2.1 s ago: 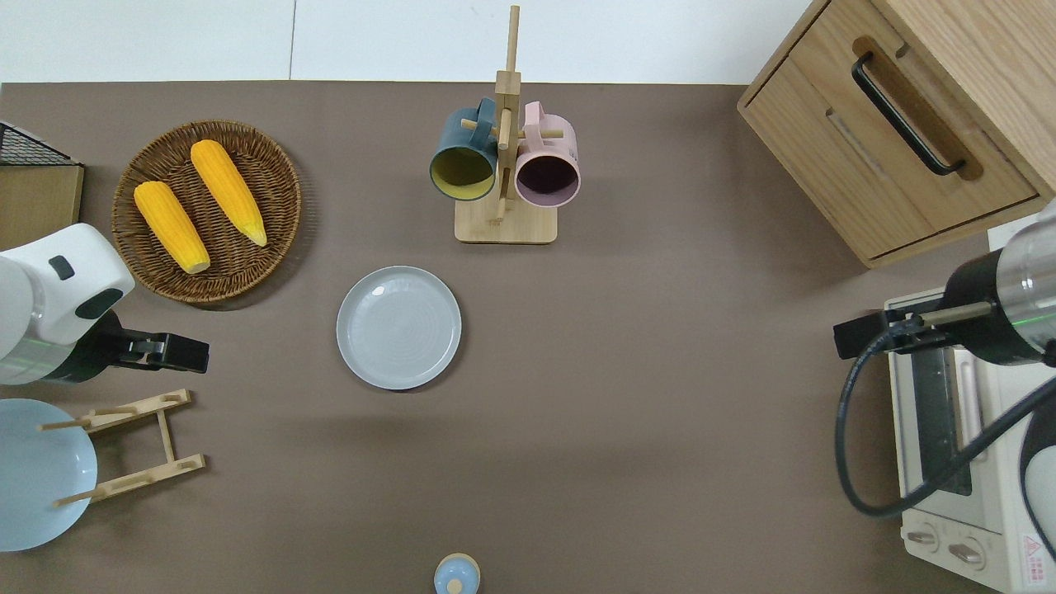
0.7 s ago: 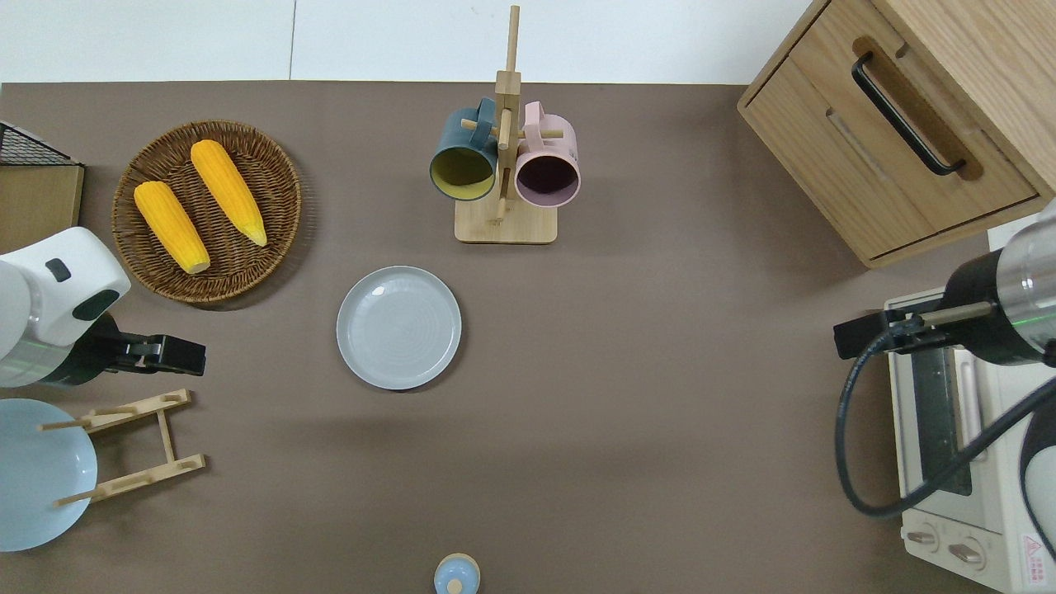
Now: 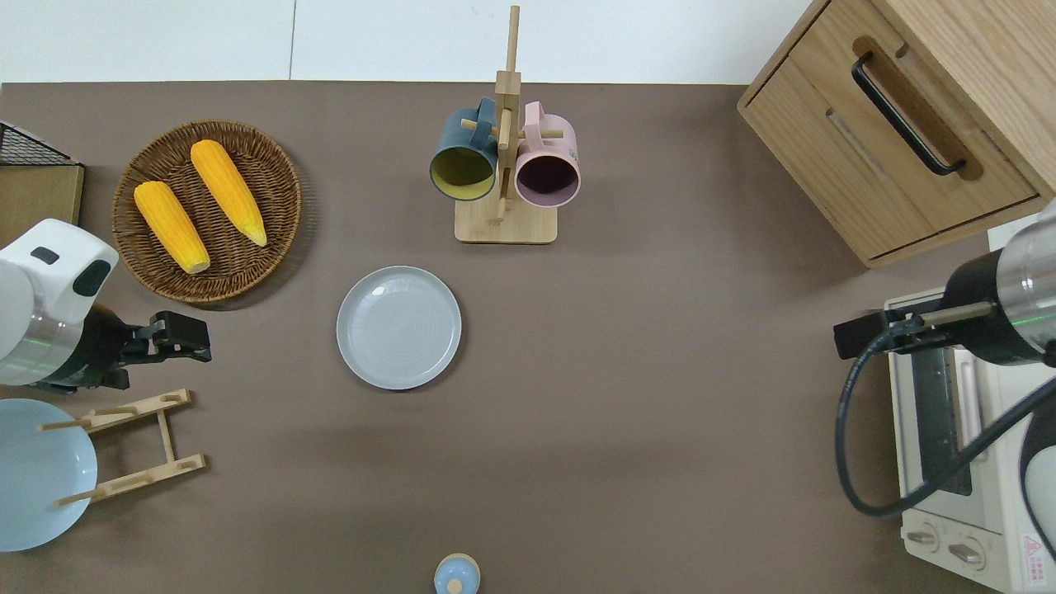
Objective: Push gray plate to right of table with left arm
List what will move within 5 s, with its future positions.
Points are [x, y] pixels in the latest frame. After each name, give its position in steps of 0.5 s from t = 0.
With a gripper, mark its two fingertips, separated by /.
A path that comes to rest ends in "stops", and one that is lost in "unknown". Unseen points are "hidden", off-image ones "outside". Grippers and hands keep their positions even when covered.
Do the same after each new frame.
gray plate: [399, 328] [399, 328] [399, 328] [399, 328] [399, 328] [399, 328] [399, 328] [398, 329] [396, 330] [424, 335] [457, 344]
robot's left gripper: [206, 355]/[129, 380] [222, 344]/[152, 379] [253, 338]/[190, 374] [297, 345]/[239, 379] [317, 354]/[262, 386] [347, 350]/[296, 382] [369, 350]/[321, 380] [352, 362]/[348, 365] [351, 362]/[350, 363] [378, 368]/[376, 368] [412, 378]/[411, 379]

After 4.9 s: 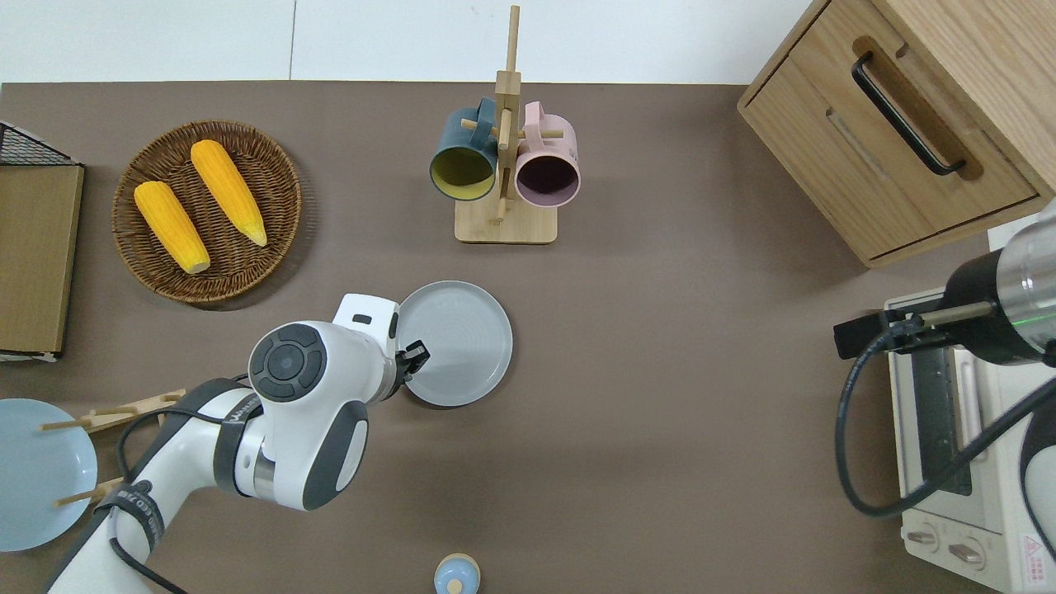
gray plate: [450, 343] [502, 348] [558, 348] [600, 342] [635, 346] [668, 348] [678, 346] stops
robot's left gripper: [406, 376]/[405, 377] [458, 384]/[457, 385] [515, 386]/[513, 387] [559, 382]/[558, 383] [592, 385]/[591, 386] [630, 385]/[629, 386] [636, 385]/[634, 386] [645, 363]/[615, 390] [639, 337]/[594, 377] [564, 330]/[504, 359] [478, 323]/[406, 345]

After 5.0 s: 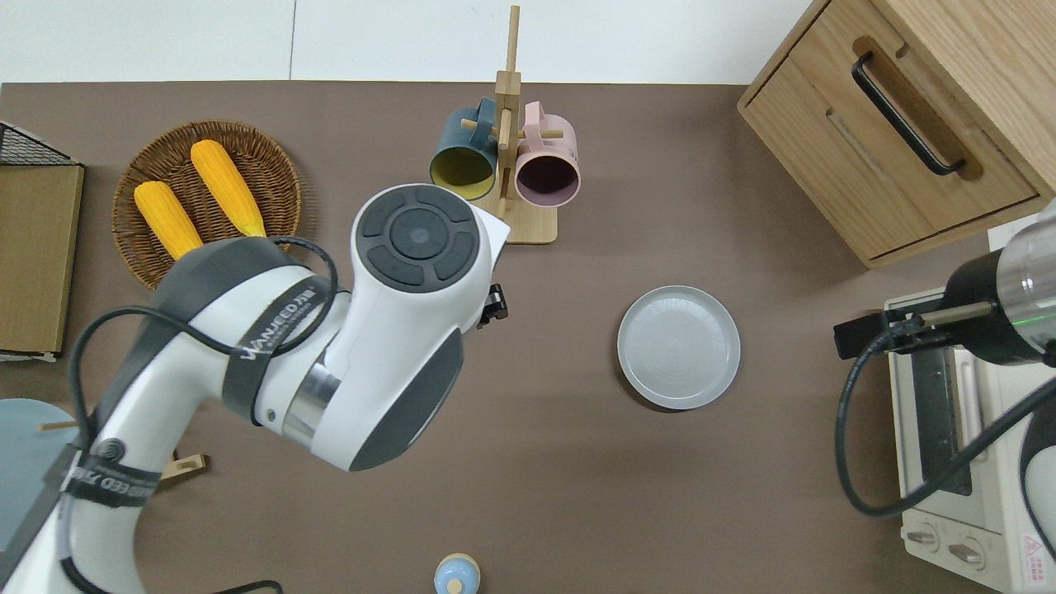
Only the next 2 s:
robot's left gripper: [478, 323]/[406, 345] [378, 318]/[298, 332] [259, 330]/[173, 337] [204, 347]/[120, 349] [226, 346]/[146, 349]

